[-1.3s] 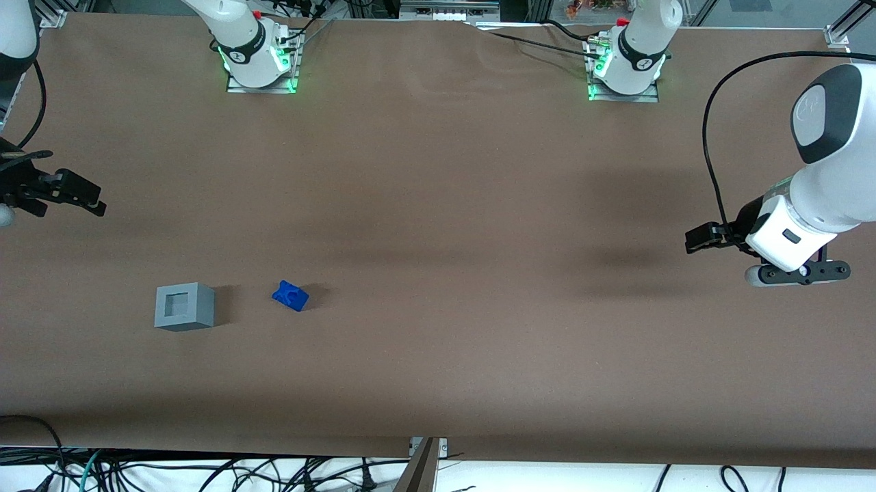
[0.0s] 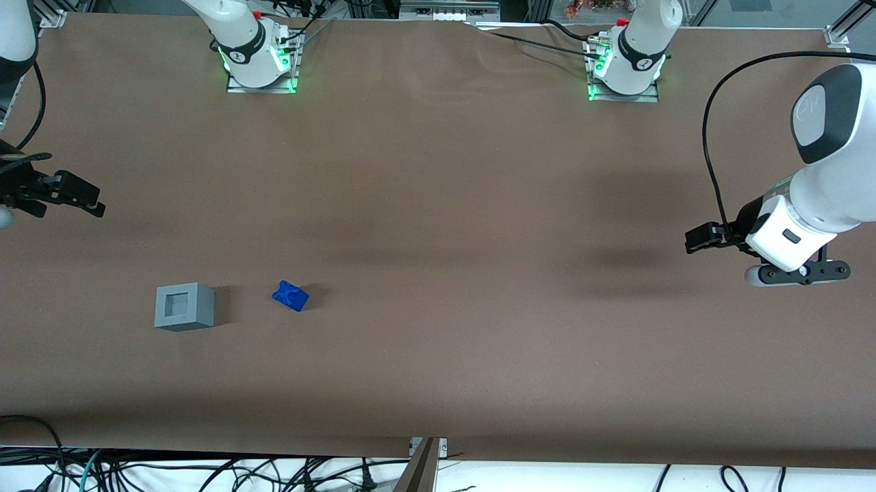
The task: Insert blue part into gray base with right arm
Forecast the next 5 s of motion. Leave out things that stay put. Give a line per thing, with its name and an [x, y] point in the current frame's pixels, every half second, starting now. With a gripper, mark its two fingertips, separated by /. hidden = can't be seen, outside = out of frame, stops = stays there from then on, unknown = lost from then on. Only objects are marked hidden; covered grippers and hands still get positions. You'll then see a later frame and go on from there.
gripper: [47, 214]/[101, 213] [47, 214]/[101, 213] [47, 214]/[101, 213] [46, 214]/[100, 213] [73, 226]/[125, 225] [167, 256]/[207, 269] [225, 280]/[263, 292] [260, 283]/[296, 294] [262, 291]/[297, 302] stops

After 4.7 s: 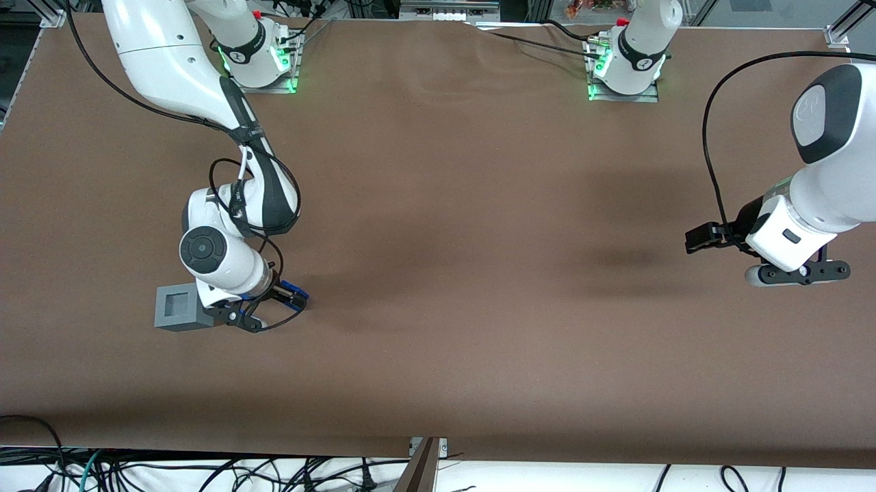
blue part: [290, 295] [289, 294] [280, 303] [190, 301] [168, 298] stops
gripper: [264, 290]/[298, 303] [272, 292]/[294, 302] [268, 303]/[287, 310] [173, 306]/[196, 306] [135, 302]/[159, 300] [152, 302]/[174, 299] [151, 306]/[174, 302] [152, 308]/[174, 304] [142, 311]/[178, 305] [111, 316]/[157, 316] [119, 291]/[170, 290]

